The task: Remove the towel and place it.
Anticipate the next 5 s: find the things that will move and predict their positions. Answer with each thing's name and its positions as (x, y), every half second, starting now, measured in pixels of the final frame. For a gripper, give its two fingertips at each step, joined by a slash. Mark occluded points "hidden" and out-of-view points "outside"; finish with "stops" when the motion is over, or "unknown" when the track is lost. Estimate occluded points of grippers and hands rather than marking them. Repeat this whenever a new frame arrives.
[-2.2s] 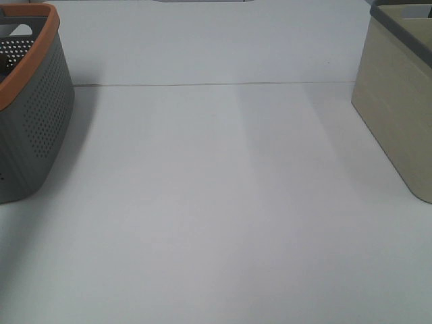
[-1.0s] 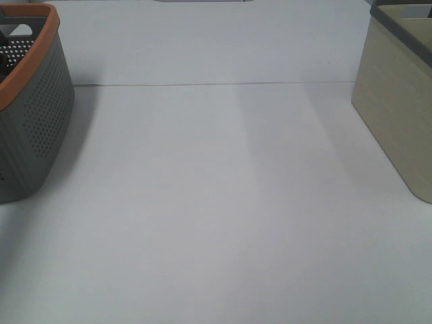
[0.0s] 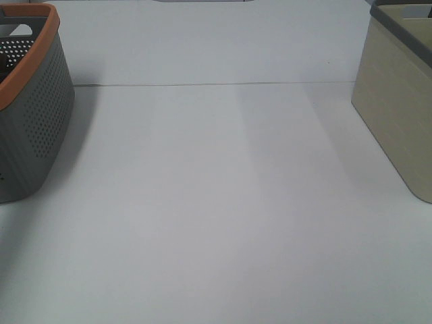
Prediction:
dark grey towel: (2, 78) (6, 63) (15, 39) (27, 17) (99, 22) (226, 43) (221, 50) (208, 55) (221, 74) (218, 78) (214, 75)
right gripper: outside outside outside outside outside outside outside (254, 120)/(286, 92) (237, 108)/(267, 84) (201, 128)/(220, 112) (167, 110)/(185, 93)

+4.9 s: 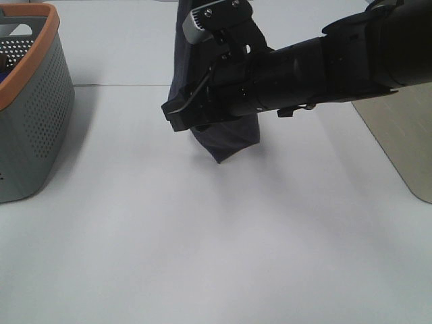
dark grey towel: (215, 76) (211, 74) (216, 74) (222, 76) (215, 76) (204, 76) (171, 72) (181, 81) (216, 72) (212, 66) (201, 65)
right gripper: (166, 110)/(185, 93) (172, 111)/(189, 94) (173, 108)/(188, 89) (170, 102)/(184, 84) (167, 105)/(178, 91) (175, 96)/(181, 88) (204, 99)/(206, 94) (271, 91)/(272, 86) outside outside outside

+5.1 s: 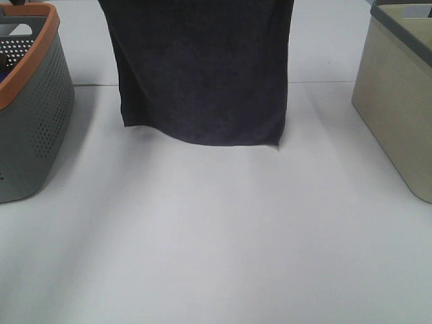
dark grey towel: (201, 63) (209, 42) (225, 101) (229, 125) (228, 152) (227, 158) stops
left gripper: outside outside (169, 97)/(166, 101) (151, 126)/(148, 130) (153, 153)/(149, 158) (180, 141)/(152, 161) (181, 136)/(162, 146) (194, 86)/(170, 89) outside outside outside
right gripper: outside outside (324, 105)/(325, 101) (313, 148)/(316, 143) (307, 200)/(310, 196) (305, 217)/(318, 213) (310, 229)/(347, 229) (298, 140)/(328, 144) outside outside outside

